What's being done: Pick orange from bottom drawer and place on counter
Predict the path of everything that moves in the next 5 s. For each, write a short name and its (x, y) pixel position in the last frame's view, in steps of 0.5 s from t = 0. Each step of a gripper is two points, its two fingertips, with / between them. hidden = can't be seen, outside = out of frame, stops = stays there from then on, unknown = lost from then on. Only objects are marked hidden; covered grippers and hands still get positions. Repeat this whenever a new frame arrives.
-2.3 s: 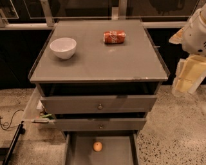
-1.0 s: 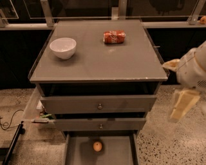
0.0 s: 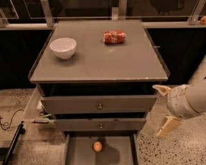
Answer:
robot gripper: (153, 86)/(158, 136) (144, 95)/(149, 141) (136, 109)/(136, 152) (133, 119)/(131, 158) (131, 123)/(127, 160) (131, 123)/(127, 158) (128, 126)/(124, 160) (124, 129)/(120, 163) (122, 131)/(117, 163) (120, 133)/(116, 163) (118, 133)/(114, 163)

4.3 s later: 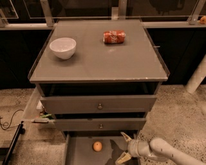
robot gripper: (121, 132)/(117, 163) (119, 133)/(114, 163) (117, 133)/(112, 163) (110, 134)/(106, 163) (105, 134)/(102, 163) (102, 134)/(99, 163) (100, 135)/(98, 163) (99, 135)/(97, 163) (98, 136)/(96, 162) (96, 139)/(95, 159) (94, 143)/(94, 155)

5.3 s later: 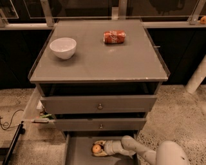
orange: (97, 149) (97, 148) (96, 149) (98, 149) (103, 149) (112, 147) (119, 143) (124, 136) (124, 136) (129, 133) (135, 130)
robot gripper: (94, 143)/(94, 155) (94, 143)/(94, 154) (94, 144)/(93, 155) (97, 144)/(95, 155) (101, 143)/(100, 155) (110, 140)/(108, 153) (116, 136)/(116, 150) (121, 129)/(120, 142) (121, 129)/(120, 143) (126, 125)/(125, 141) (131, 121)/(130, 139)

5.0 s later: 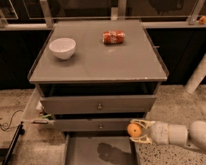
orange: (135, 130) (142, 119) (146, 102) (145, 95) (140, 89) (133, 76) (122, 56) (116, 51) (113, 51) (112, 52) (113, 55)
robot gripper: (131, 121)/(130, 139) (138, 109)/(137, 128) (142, 92)/(141, 112) (140, 85)/(139, 104) (135, 79)/(135, 98) (128, 66)/(128, 85) (116, 46)/(118, 66) (111, 41)/(111, 59) (109, 42)/(107, 59) (110, 43)/(106, 59) (112, 47)/(107, 61)

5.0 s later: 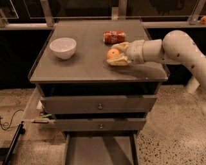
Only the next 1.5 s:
robot gripper: (112, 47)/(107, 61) (112, 48)/(107, 62) (112, 49)/(107, 64) (112, 51)/(107, 66)

